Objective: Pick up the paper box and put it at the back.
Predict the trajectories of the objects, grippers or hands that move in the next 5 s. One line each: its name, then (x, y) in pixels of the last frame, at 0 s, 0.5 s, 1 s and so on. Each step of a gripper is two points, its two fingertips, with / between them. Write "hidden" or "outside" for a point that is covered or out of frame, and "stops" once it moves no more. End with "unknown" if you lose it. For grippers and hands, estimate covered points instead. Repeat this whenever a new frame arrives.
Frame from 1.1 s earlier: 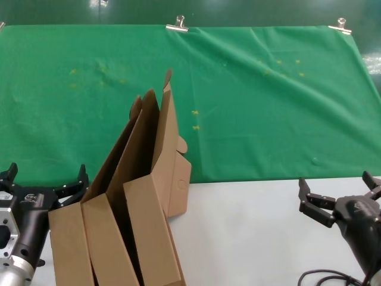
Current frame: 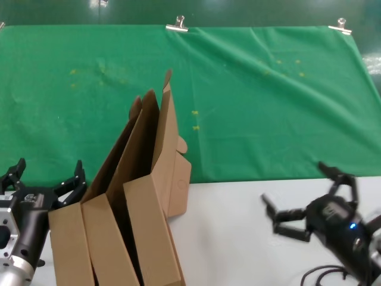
brown cardboard box with open lid: (160, 203) (160, 203) (160, 203) (160, 203) (167, 192) (180, 173) (219, 140) (298, 86) (328, 62) (301, 76) (298, 79)
left gripper: (23, 159)/(79, 161) (37, 155)/(69, 156) (48, 154)/(60, 154) (52, 154)/(56, 154) (52, 154)/(56, 154) (52, 154)/(56, 154) (52, 154)/(56, 154) (52, 154)/(56, 154) (47, 154)/(60, 154) (35, 155)/(69, 156) (22, 159)/(79, 160)
right gripper: (263, 195)/(319, 164) (226, 271)/(238, 236) (193, 285)/(194, 276) (174, 285)/(174, 281) (173, 273)/(173, 269) (180, 251)/(180, 247) (208, 213)/(209, 209) (271, 150)/(272, 146) (305, 124)/(306, 121) (294, 141)/(294, 138) (285, 140)/(287, 136)

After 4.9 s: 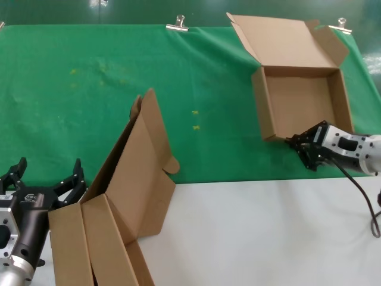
brown cardboard box with open lid: (298, 77) (297, 89) (296, 95) stops
left gripper: (24, 158)/(78, 159) (15, 162)/(82, 164) stops
right gripper: (285, 142)/(286, 139) (286, 134)/(291, 125) (276, 139)/(289, 112) (271, 120)/(308, 84) (300, 137)/(362, 113) (314, 163)/(380, 142) (310, 167)/(377, 148) (307, 170)/(373, 155) (305, 173)/(370, 161) (302, 176)/(367, 167) (301, 177)/(366, 169)

